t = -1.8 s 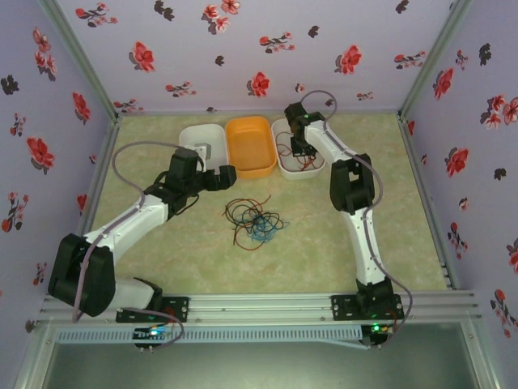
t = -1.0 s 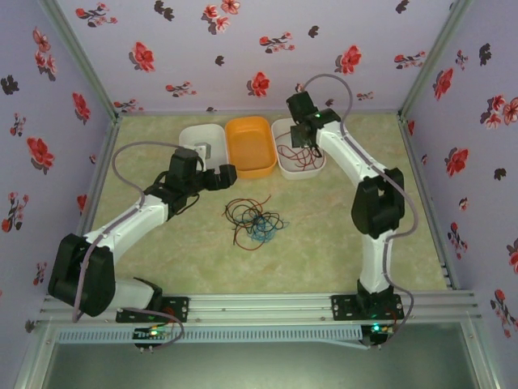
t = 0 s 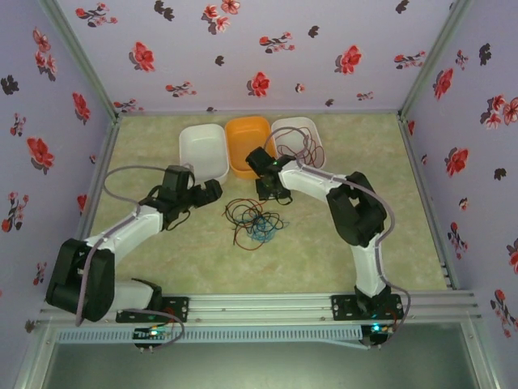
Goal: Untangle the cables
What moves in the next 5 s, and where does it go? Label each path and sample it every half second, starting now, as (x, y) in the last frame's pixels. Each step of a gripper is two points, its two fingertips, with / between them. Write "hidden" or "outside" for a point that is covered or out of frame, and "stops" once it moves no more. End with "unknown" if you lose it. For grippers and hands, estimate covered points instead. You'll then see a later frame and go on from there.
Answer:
red cable: (246, 220) (246, 220) (246, 220) (247, 212) (248, 204) (251, 193) (258, 173) (265, 175) (286, 180) (290, 166) (292, 145)
black cable: (253, 217) (253, 217) (253, 217) (253, 215) (252, 214) (253, 210) (259, 201) (255, 205) (254, 212) stops
black cable: (259, 220) (259, 220) (259, 220) (260, 220) (260, 219) (261, 216) (263, 206) (259, 217) (259, 224) stops
black cable: (248, 216) (248, 216) (248, 216) (247, 214) (246, 212) (247, 209) (256, 199) (252, 202) (251, 209) stops
blue cable: (265, 228) (265, 228) (265, 228) (265, 227) (266, 226) (266, 224) (265, 216) (261, 218) (260, 223) stops
blue cable: (258, 228) (258, 228) (258, 228) (258, 225) (258, 223) (258, 219) (258, 209) (250, 216) (249, 222) stops
robot's left gripper: (193, 198)/(217, 188) (194, 197)/(217, 187) (195, 196)/(218, 187) (195, 196)/(218, 187) (199, 193)/(221, 185) (215, 188)/(234, 184) (225, 188)/(243, 186) (235, 186)/(251, 186) (239, 190)/(252, 191) (236, 193)/(251, 194) (215, 187)/(239, 188)
robot's right gripper: (266, 195)/(278, 193) (265, 197)/(275, 196) (265, 197)/(270, 196) (264, 196)/(264, 196) (254, 171)/(254, 171) (256, 148)/(256, 148) (257, 124)/(257, 124) (265, 113)/(266, 113) (284, 100)/(285, 99) (296, 81)/(297, 80) (292, 53)/(292, 53)

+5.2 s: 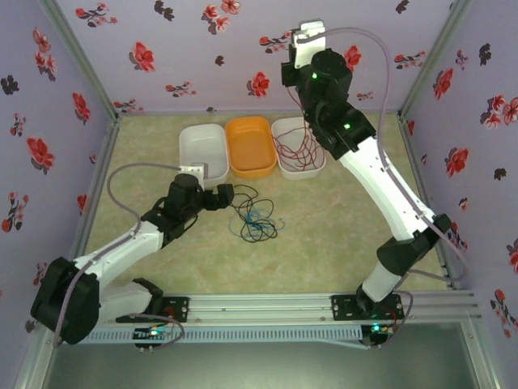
red cable: (295, 137) (297, 137) (298, 139) (298, 142) (298, 145) (298, 148) stops
robot's right gripper: (298, 42)/(299, 42) (295, 49)/(296, 49) (307, 67)/(308, 67) (314, 95)/(315, 95) (305, 112)/(306, 112) (305, 127)/(309, 126) (302, 122)/(311, 121) (299, 127)/(309, 127) (278, 127)/(292, 126) (283, 133)/(289, 132) (296, 134)/(298, 134)

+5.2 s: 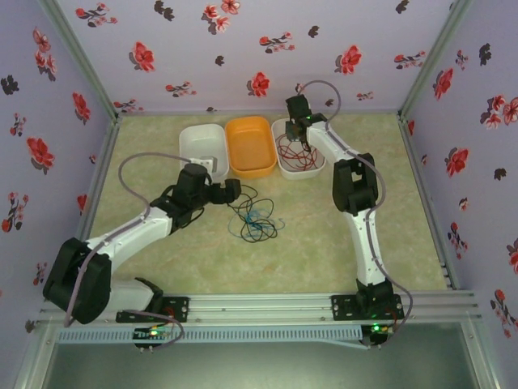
black cable: (252, 210) (252, 210) (252, 210) (252, 209) (252, 209) (252, 208) (250, 206) (253, 198) (260, 186) (271, 178) (273, 175)
black cable: (259, 225) (259, 225) (259, 225) (259, 225) (259, 225) (259, 224) (256, 221) (258, 216) (264, 208) (272, 205) (271, 204)
black cable: (248, 207) (248, 207) (248, 207) (247, 206) (247, 205) (247, 205) (246, 204) (246, 200) (249, 196) (256, 197) (255, 200)
blue cable: (261, 224) (261, 224) (261, 224) (261, 223) (261, 223) (261, 223) (260, 221) (261, 218) (270, 210) (280, 203) (282, 202)
blue cable: (249, 223) (249, 223) (249, 223) (249, 223) (249, 222) (248, 222) (247, 220) (250, 214) (258, 204) (266, 198) (263, 199)
robot's left gripper: (211, 184)/(237, 183) (213, 182)/(239, 181) (218, 194)/(238, 195) (230, 213)/(243, 213) (235, 213)/(241, 213) (233, 211)/(238, 211) (228, 208)/(238, 208) (224, 200)/(244, 199) (225, 197)/(245, 197) (220, 208)/(240, 207) (217, 184)/(242, 186)
robot's right gripper: (295, 133)/(302, 133) (298, 123)/(314, 124) (286, 173)/(314, 173) (272, 197)/(300, 193) (268, 205)/(289, 201) (261, 201)/(278, 197) (263, 197)/(264, 197) (263, 184)/(264, 184) (271, 168)/(272, 168) (285, 154)/(285, 153) (289, 149)/(290, 148)

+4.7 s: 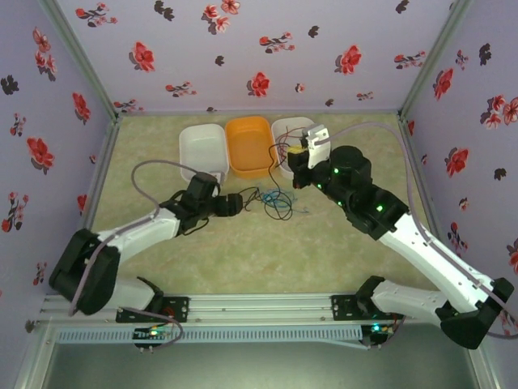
black cable: (275, 176) (272, 175) (273, 172) (277, 165) (279, 165) (275, 173) (273, 173) (272, 173) (273, 172) (278, 169) (283, 167)
black cable: (275, 205) (270, 203) (270, 202) (275, 199) (278, 203) (278, 206) (276, 207) (277, 208) (277, 209) (266, 212) (256, 215)
black cable: (258, 199) (254, 200) (255, 201) (259, 202) (261, 210) (261, 212) (261, 212) (261, 212) (260, 213) (250, 220) (239, 226)
blue cable: (283, 202) (282, 203) (283, 202) (286, 202) (292, 203) stops
blue cable: (270, 198) (262, 200) (264, 200) (268, 199) (269, 204) (269, 208) (267, 210) (268, 211) (268, 212) (259, 218) (251, 224)
robot's left gripper: (219, 201)/(239, 201) (227, 180)/(252, 186) (250, 187)/(260, 191) (253, 201)/(255, 202) (236, 188)/(249, 194) (257, 184)/(266, 196) (268, 188)/(272, 199) (272, 190)/(274, 196) (278, 194)/(279, 197) (271, 198)/(271, 198) (248, 206)/(248, 206)
robot's right gripper: (289, 150)/(290, 149) (288, 149)/(289, 149) (288, 147)/(289, 146) (295, 133)/(296, 133) (299, 133)/(300, 133) (287, 146)/(288, 146) (284, 145)/(285, 144) (282, 146)/(282, 146) (280, 145)/(281, 144) (295, 137)/(295, 136) (324, 129)/(325, 129)

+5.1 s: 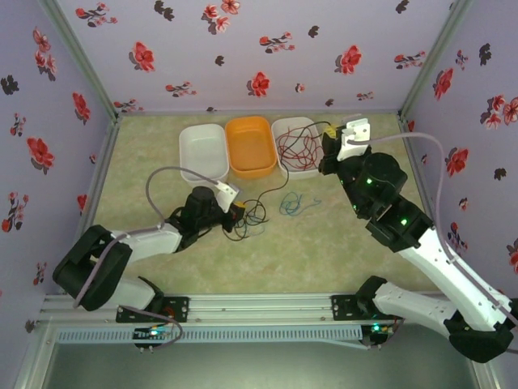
black cable: (284, 167) (325, 148) (258, 126) (257, 130) (250, 139) (252, 136) (256, 129) (246, 136) (246, 143) (246, 150) (244, 152)
black cable: (237, 228) (227, 232) stops
blue cable: (249, 225) (242, 224) stops
robot's left gripper: (246, 207)/(246, 207) (240, 211)/(240, 211) (229, 199)/(248, 211) (211, 179)/(236, 191) (201, 176)/(229, 183) (198, 179)/(226, 183) stops
robot's right gripper: (329, 127)/(330, 127) (347, 98)/(348, 98) (290, 90)/(291, 90) (273, 85)/(274, 85) (266, 98)/(266, 98) (272, 105)/(273, 105) (277, 97)/(277, 97) (259, 120)/(260, 120) (262, 140)/(262, 140) (261, 154)/(269, 152) (263, 152)/(272, 150)

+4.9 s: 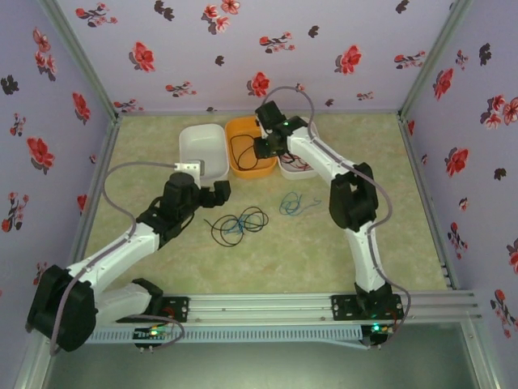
black cable: (251, 220) (251, 220) (251, 220) (251, 219) (251, 215) (253, 203) (256, 190) (243, 189) (230, 191) (241, 188) (242, 186)
black cable: (226, 230) (226, 230) (226, 230) (226, 230) (226, 230) (225, 229) (219, 226) (208, 227) (197, 231) stops
blue cable: (238, 225) (238, 225) (238, 225) (238, 225) (241, 223) (256, 216) (271, 205) (274, 210) (271, 223) stops
robot's left gripper: (198, 182)/(225, 182) (208, 189)/(232, 188) (235, 197)/(250, 200) (240, 210)/(251, 212) (247, 209)/(249, 209) (238, 196)/(238, 196) (216, 189)/(216, 189) (213, 186)/(213, 186) (219, 173)/(219, 173) (223, 171)/(223, 171) (224, 157)/(224, 157)
robot's right gripper: (260, 153)/(270, 151) (274, 176)/(284, 176) (267, 207)/(276, 208) (262, 214)/(270, 215) (264, 216)/(268, 216) (283, 210)/(283, 210) (308, 191)/(308, 191) (309, 185)/(319, 186) (283, 182)/(299, 180) (255, 176)/(268, 171) (247, 173)/(263, 168)

